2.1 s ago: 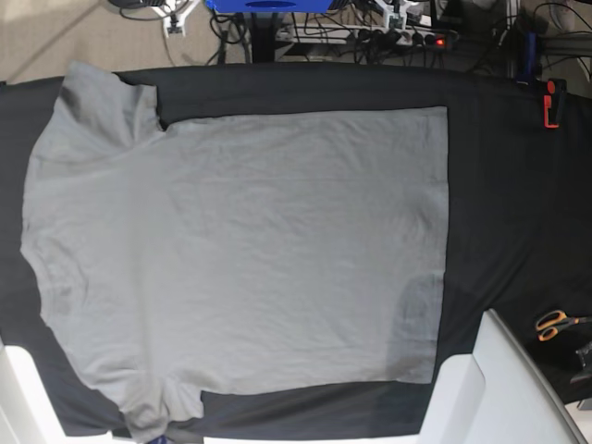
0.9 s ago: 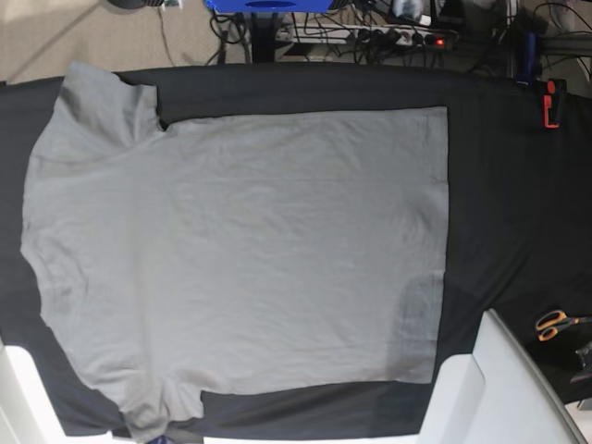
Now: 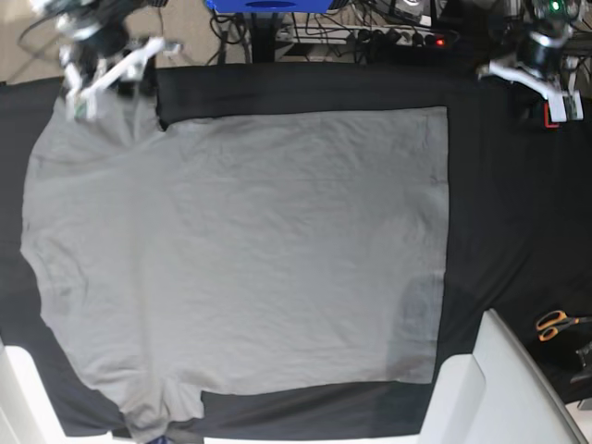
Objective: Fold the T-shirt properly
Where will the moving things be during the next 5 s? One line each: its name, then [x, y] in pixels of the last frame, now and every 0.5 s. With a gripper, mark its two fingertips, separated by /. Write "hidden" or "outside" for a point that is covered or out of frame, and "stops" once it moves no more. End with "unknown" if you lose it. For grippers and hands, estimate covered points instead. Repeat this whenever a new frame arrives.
grey T-shirt: [233, 250] [233, 250] [233, 250] [233, 250] [233, 250] [233, 250] [233, 250] [233, 250] [233, 254] [232, 267] [231, 285]
robot's left gripper: [524, 112]/[522, 113] [543, 131]/[525, 131] [541, 120]/[524, 120] [537, 119]/[512, 121] [491, 120]/[457, 127] [456, 117]/[424, 127] [428, 127]/[406, 133] [414, 130]/[413, 130] [414, 149]/[413, 149] [416, 190]/[415, 190] [415, 208]/[414, 209]
robot's right gripper: [142, 94]/[127, 94] [77, 143]/[46, 131] [59, 119]/[40, 102] [80, 116]/[71, 110] [75, 113]/[75, 113] [74, 113]/[74, 113] [75, 113]/[74, 113] [78, 110]/[78, 110] [65, 156]/[64, 156] [62, 198]/[62, 198] [61, 233]/[60, 233]

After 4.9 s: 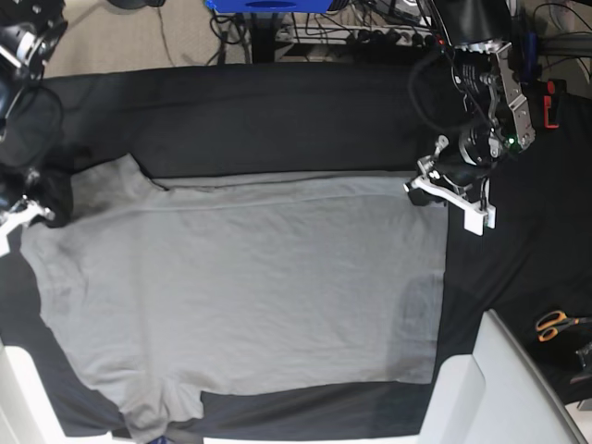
grey T-shirt: [231, 283] [232, 291] [232, 296] [233, 300] [233, 303] [233, 305] stops
robot's left gripper: [414, 202]/[413, 202] [416, 227]/[415, 227] [425, 244]/[424, 244] [410, 255]/[409, 255] [413, 275]/[412, 275] [412, 282]/[411, 283] [400, 286]/[399, 287] [425, 303]/[400, 310] [445, 293]/[406, 302] [465, 214]/[424, 218] [470, 181]/[434, 196]
robot's right gripper: [59, 229]/[58, 228] [58, 257]/[58, 257] [73, 275]/[73, 275] [69, 294]/[68, 294] [66, 302]/[65, 302] [66, 315]/[66, 315] [71, 315]/[71, 315] [72, 326]/[66, 320] [45, 322]/[25, 297] [43, 246]/[37, 214] [43, 272]/[43, 238]

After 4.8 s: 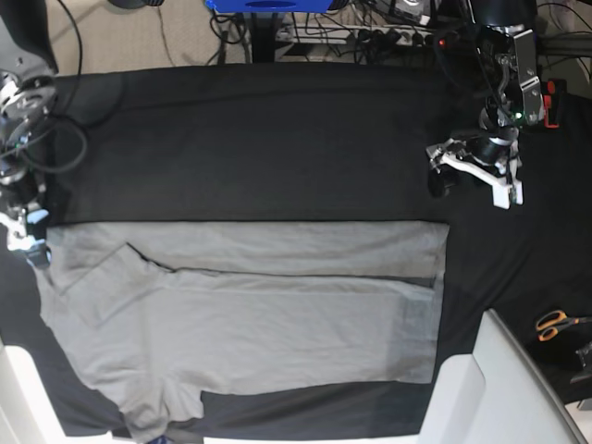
grey T-shirt: [233, 308] [233, 308] [233, 308] [233, 308] [233, 308] [234, 304] [235, 290] [235, 258] [237, 221] [240, 196] [240, 196]
robot's left gripper: [472, 189]/[434, 198] [461, 180]/[426, 195] [450, 204]/[426, 230] [442, 227]/[421, 255] [431, 238]/[418, 257] [419, 235]/[418, 236] [427, 212]/[427, 212] [436, 193]/[436, 193] [448, 146]/[447, 147] [450, 122]/[449, 123] [450, 122]/[449, 122]
robot's right gripper: [37, 262]/[37, 228] [47, 258]/[47, 244] [47, 250]/[47, 249] [51, 249]/[51, 248] [51, 249]/[51, 248] [45, 241]/[45, 240] [49, 226]/[49, 225] [45, 175]/[44, 175] [40, 139]/[40, 138] [43, 118]/[43, 118] [44, 118]/[43, 117]

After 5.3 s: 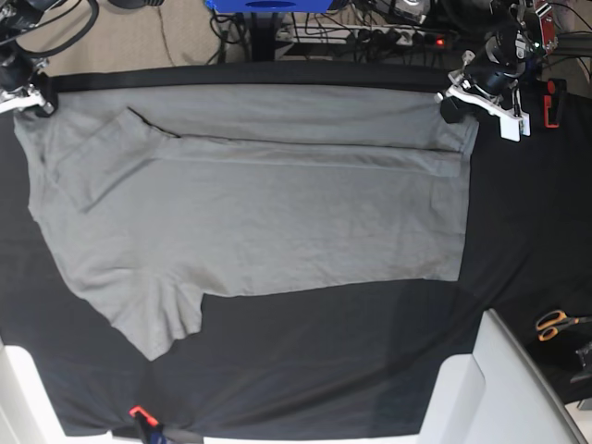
robot's left gripper: [450, 120]/[449, 120] [450, 119]/[449, 120] [503, 94]/[487, 106] [547, 191]/[527, 199] [532, 194]/[511, 199] stops
robot's right gripper: [44, 118]/[44, 117] [47, 112]/[46, 112] [47, 114]/[28, 92] [16, 231]/outside [47, 254]/[21, 240] [58, 253]/[40, 246] [52, 256]/[51, 256] [43, 241]/[41, 241] [55, 215]/[54, 215] [58, 180]/[57, 180] [57, 263]/[24, 255]

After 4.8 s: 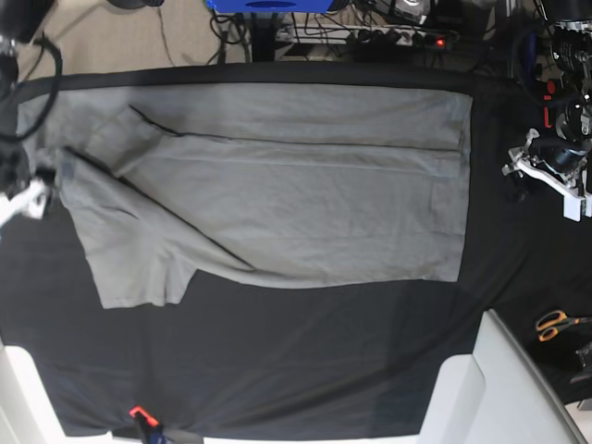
robot's left gripper: [529, 194]/[508, 199] [531, 191]/[510, 196] [531, 194]/[510, 199] [534, 216]/[515, 224] [475, 235]/[458, 247] [474, 230]/[457, 242] [456, 234]/[439, 245] [447, 232]/[446, 233] [452, 206]/[451, 207] [457, 201]/[440, 208] [500, 223]/[481, 235]
robot's right gripper: [46, 209]/[11, 201] [83, 268]/[55, 257] [110, 274]/[82, 264] [106, 266]/[105, 266] stops

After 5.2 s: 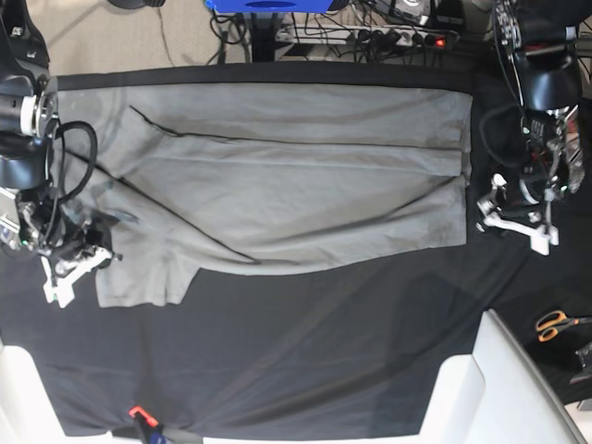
grey T-shirt: [241, 180] [241, 180] [241, 180] [241, 180] [243, 184] [244, 191] [244, 195] [244, 195] [244, 193] [242, 179] [240, 166]
robot's left gripper: [497, 218]/[480, 231] [466, 236]/[447, 248] [457, 241]/[451, 245] [455, 243]/[454, 243] [456, 281]/[455, 282] [459, 296]/[458, 297] [461, 311]/[460, 312] [461, 307]/[460, 308] [464, 295]/[463, 295] [457, 238]/[456, 238] [466, 229]/[465, 230]
robot's right gripper: [106, 265]/[105, 265] [106, 265]/[105, 265] [105, 265]/[104, 265] [105, 265]/[104, 265] [104, 284]/[103, 284] [99, 310]/[98, 310] [94, 328]/[93, 328] [117, 331]/[116, 331] [96, 302]/[95, 302] [91, 262]/[90, 262] [85, 243]/[84, 242]

